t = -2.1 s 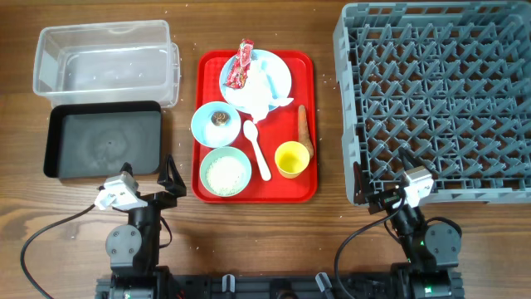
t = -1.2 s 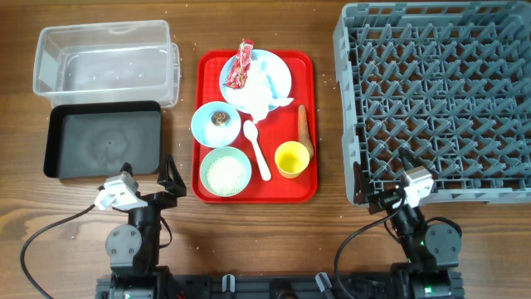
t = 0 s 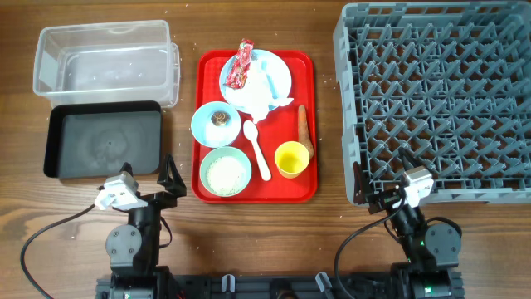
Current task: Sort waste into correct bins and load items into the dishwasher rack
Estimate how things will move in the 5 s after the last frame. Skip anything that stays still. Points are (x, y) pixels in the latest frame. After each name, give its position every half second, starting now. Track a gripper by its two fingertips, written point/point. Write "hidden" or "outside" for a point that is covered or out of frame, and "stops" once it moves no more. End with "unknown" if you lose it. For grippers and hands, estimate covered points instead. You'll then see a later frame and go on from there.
light blue bowl: (216, 124) (216, 124) (216, 124) (216, 124) (216, 124) (213, 124) (168, 122) (125, 123) (89, 130) (86, 117) (160, 118)
brown food scrap: (220, 118) (220, 118) (220, 118) (220, 118) hidden hidden hidden (124, 121) (86, 147) (70, 162) (68, 164)
robot's left gripper: (129, 164)/(167, 154) (135, 155)/(174, 151) (116, 114)/(162, 110) (210, 89)/(251, 86) (240, 126)/(261, 126) (239, 123)/(239, 123) (232, 95)/(232, 95) (123, 95)/(123, 95) (69, 118)/(69, 118) (67, 112)/(67, 112) (187, 94)/(187, 94)
robot's right gripper: (357, 159)/(398, 149) (365, 152)/(410, 143) (389, 122)/(444, 112) (369, 103)/(418, 98) (365, 117)/(395, 115) (364, 117)/(393, 116) (364, 117)/(393, 115) (364, 120)/(393, 118) (364, 125)/(393, 123) stops

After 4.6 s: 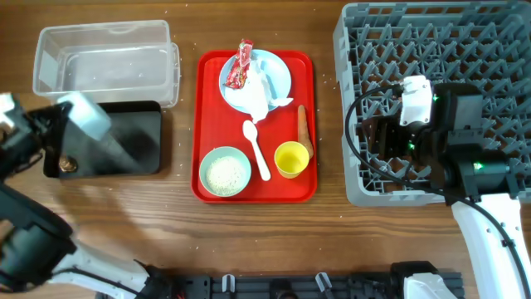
light blue bowl: (86, 115) (172, 119) (217, 121) stops
mint green bowl: (225, 171) (225, 171) (225, 171) (225, 171) (225, 171) (227, 166) (204, 147) (150, 125) (120, 117) (90, 109) (99, 111)
white rice: (225, 174) (225, 174) (225, 174) (225, 174) (225, 174) (228, 170) (203, 151) (149, 134) (122, 141) (95, 149) (95, 149)
robot's left gripper: (72, 104)/(72, 104) (206, 100)/(206, 100) (236, 123)/(236, 123) (227, 125)/(239, 128) (243, 165)/(269, 167) (247, 175)/(247, 175) (251, 142)/(251, 142) (148, 106)/(148, 106) (98, 97)/(98, 97) (76, 93)/(76, 93) (81, 93)/(81, 93)

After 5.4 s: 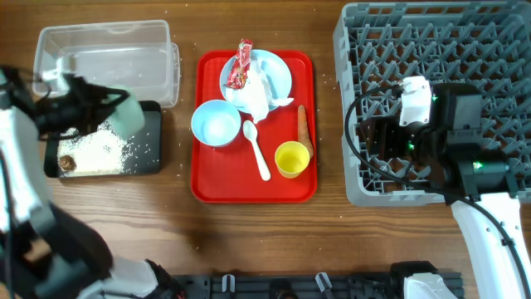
mint green bowl: (124, 114) (214, 157) hidden (222, 172) stops
yellow cup: (292, 159) (292, 159) (292, 159) (290, 149) (285, 123) (280, 97) (280, 86) (291, 91) (307, 86) (359, 108) (411, 147)
robot's left gripper: (129, 95)/(129, 95) (240, 155)/(241, 155) (238, 174)/(249, 177) (268, 139)/(289, 144) (282, 154)/(283, 154) (266, 97)/(266, 97) (269, 91)/(269, 91) (279, 96)/(279, 96) (279, 94)/(281, 89) (260, 101)/(273, 92) (228, 114)/(248, 104)
robot's right gripper: (363, 126)/(395, 124) (362, 125)/(395, 123) (362, 130)/(395, 129) (362, 128)/(395, 126) (362, 130)/(395, 129) (332, 115)/(358, 108) (303, 96)/(313, 79) (286, 104)/(294, 88) (286, 99)/(293, 86) (372, 117)/(393, 122) (398, 148)/(428, 157)

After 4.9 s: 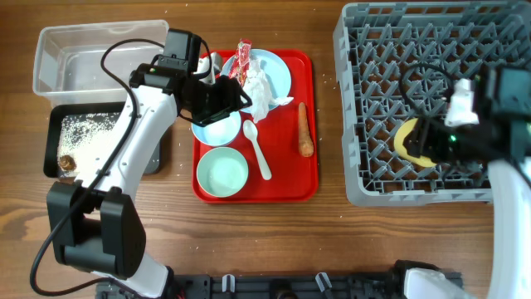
mint green bowl: (222, 172) (222, 172) (222, 172) (222, 172) (222, 172) (222, 172) (222, 172) (215, 171) (211, 170) stops
yellow cup: (416, 142) (390, 165) (381, 174) stops
carrot: (304, 131) (304, 131) (304, 131) (304, 131) (304, 131) (304, 131) (304, 131) (298, 135) (256, 118) (194, 106) (147, 125)
robot's left gripper: (230, 113)/(250, 103) (226, 114)/(246, 105) (225, 116)/(247, 106) (227, 119)/(248, 112) (259, 121)/(286, 124) (279, 117)/(304, 118) (289, 132)/(312, 133) (286, 142)/(295, 142) (271, 125)/(274, 125) (106, 107)/(109, 104) (109, 141)/(110, 137)
robot's right gripper: (407, 145)/(437, 155) (379, 162)/(408, 167) (379, 114)/(420, 122) (322, 101)/(359, 100) (412, 89)/(453, 105) (412, 92)/(455, 108) (411, 95)/(455, 112) stops

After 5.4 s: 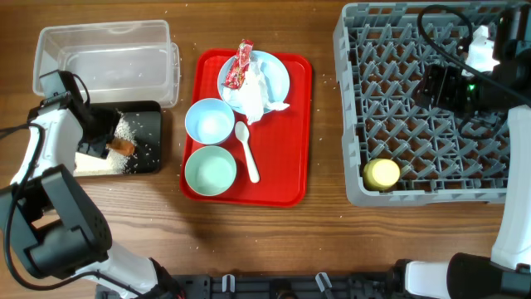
crumpled white napkin: (255, 94) (255, 94) (255, 94) (255, 94) (255, 94) (255, 94) (255, 94) (255, 94) (256, 92) (251, 85) (217, 63)
robot's left gripper: (108, 148)/(116, 127) (134, 117)/(156, 99) (183, 141)/(213, 135) (193, 161)/(221, 157) (194, 168)/(220, 165) (203, 169)/(230, 166) (189, 147)/(211, 137) (213, 72)/(246, 76) (238, 86)/(270, 97) (249, 91)/(249, 91) (231, 39)/(231, 39)
robot's right gripper: (413, 96)/(458, 111) (398, 85)/(440, 97) (367, 93)/(407, 98) (345, 88)/(384, 90) (338, 89)/(376, 90) (337, 88)/(373, 90) (278, 106)/(313, 104) (403, 86)/(447, 102) (410, 100)/(457, 115) stops

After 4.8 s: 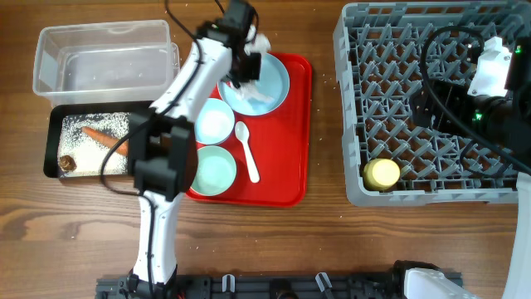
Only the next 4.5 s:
crumpled white napkin: (247, 80) (173, 37) (108, 75) (126, 69) stops
robot's left gripper: (247, 75)/(247, 75) (166, 13)/(166, 13) (87, 72)/(121, 52) (126, 44)/(164, 27) (222, 74)/(256, 78) (219, 83)/(239, 87) (228, 93)/(229, 93) (213, 25)/(213, 25) (94, 43)/(119, 35) (117, 77)/(158, 58)
robot's right gripper: (411, 100)/(458, 114) (412, 98)/(459, 112) (412, 99)/(459, 112) (412, 99)/(459, 112) (412, 99)/(459, 112) (411, 100)/(459, 112) (411, 100)/(459, 112) (410, 99)/(458, 111) (410, 99)/(458, 110) (401, 88)/(443, 97)

